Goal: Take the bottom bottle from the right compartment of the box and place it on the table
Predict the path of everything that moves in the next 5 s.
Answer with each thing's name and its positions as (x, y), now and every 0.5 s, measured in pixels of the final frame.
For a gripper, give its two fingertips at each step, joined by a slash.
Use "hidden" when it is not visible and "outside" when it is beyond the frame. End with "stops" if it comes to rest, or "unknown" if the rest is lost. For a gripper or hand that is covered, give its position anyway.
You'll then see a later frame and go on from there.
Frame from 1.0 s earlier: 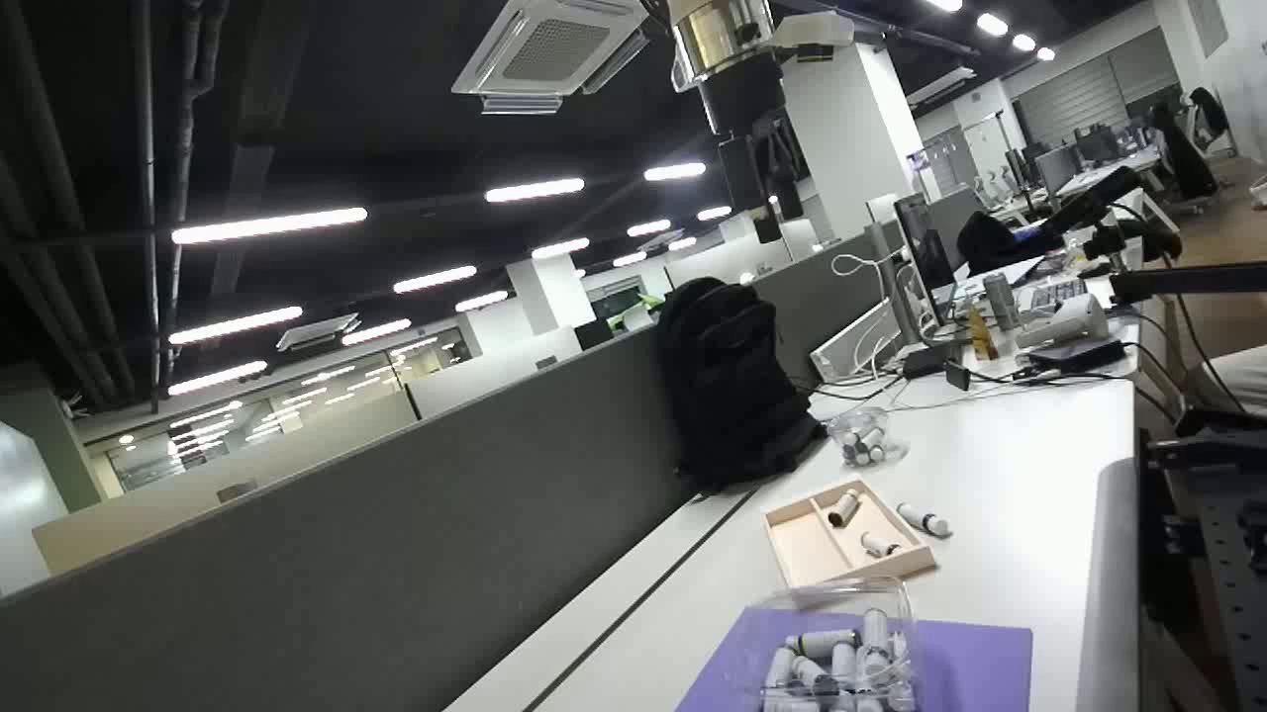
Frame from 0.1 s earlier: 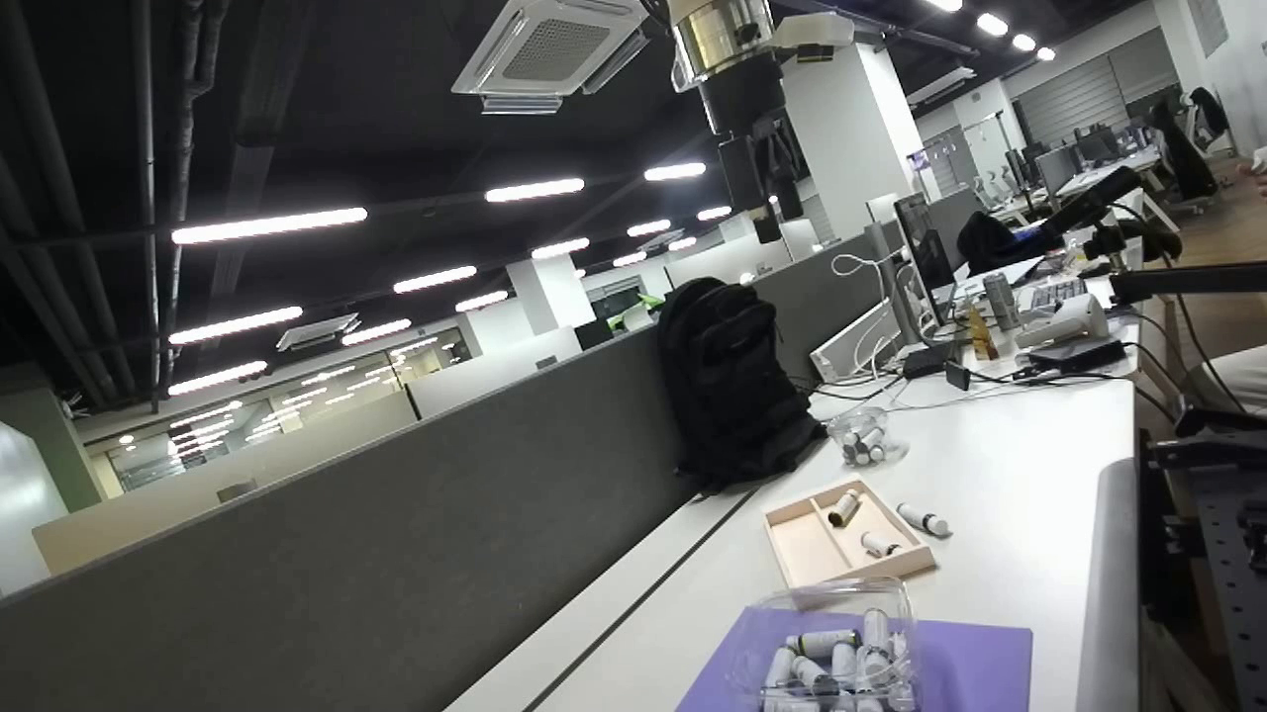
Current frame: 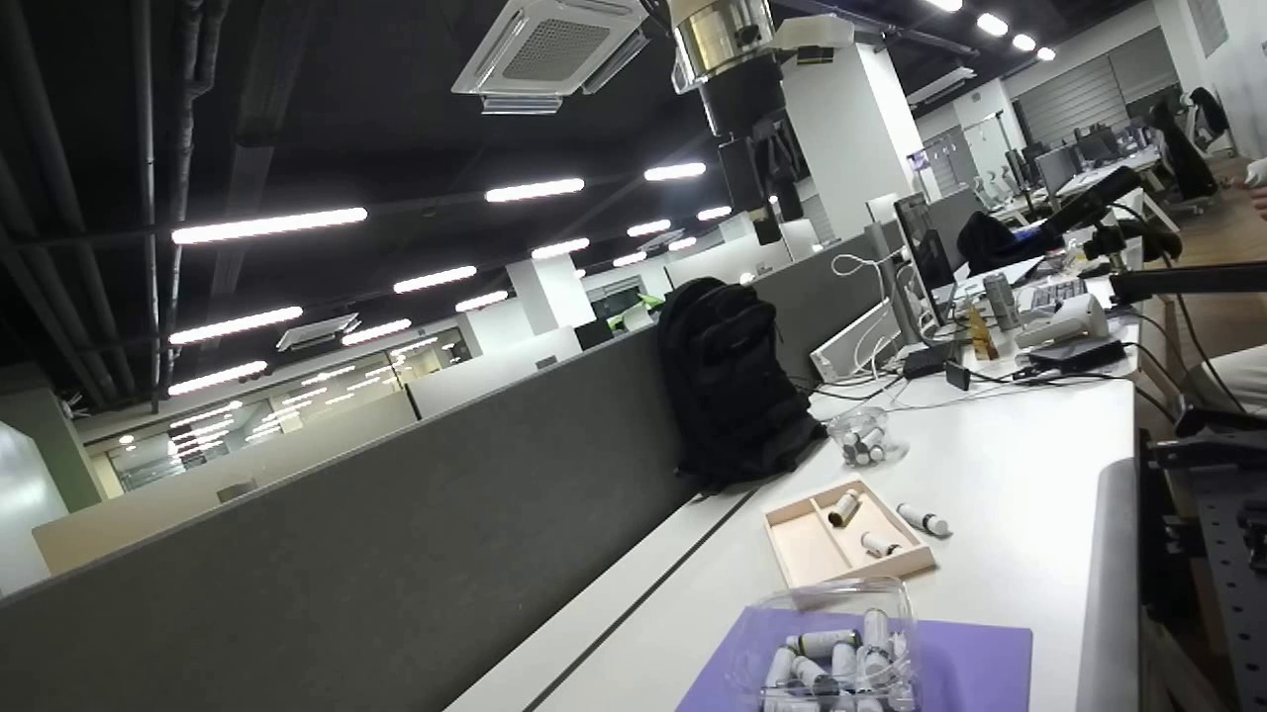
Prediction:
gripper: (790, 219)/(770, 241) (802, 291)/(782, 308) (822, 373)/(806, 377) (833, 381)/(815, 392) (893, 422)/(871, 445) (896, 475)/(876, 504) (884, 496)/(864, 525) (888, 517)/(879, 534) (876, 530)/(876, 530) (879, 525)/(870, 540) (886, 518)/(869, 548)

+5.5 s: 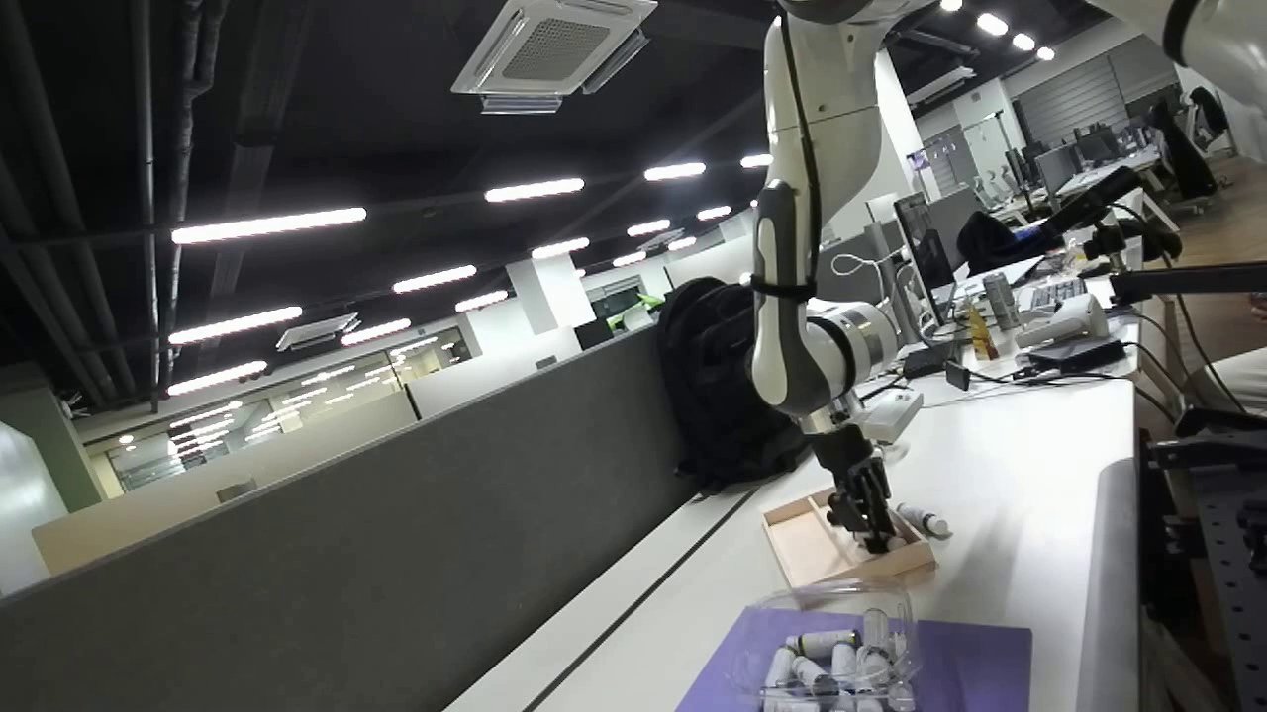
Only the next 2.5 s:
white bottle with dark band: (879, 542) (901, 512) (923, 481) (946, 471) (951, 500) (946, 512)
gripper: (887, 533)/(878, 548) (866, 518)/(860, 527) (896, 461)/(887, 468) (965, 470)/(953, 476) (962, 495)/(948, 502) (952, 494)/(920, 507)

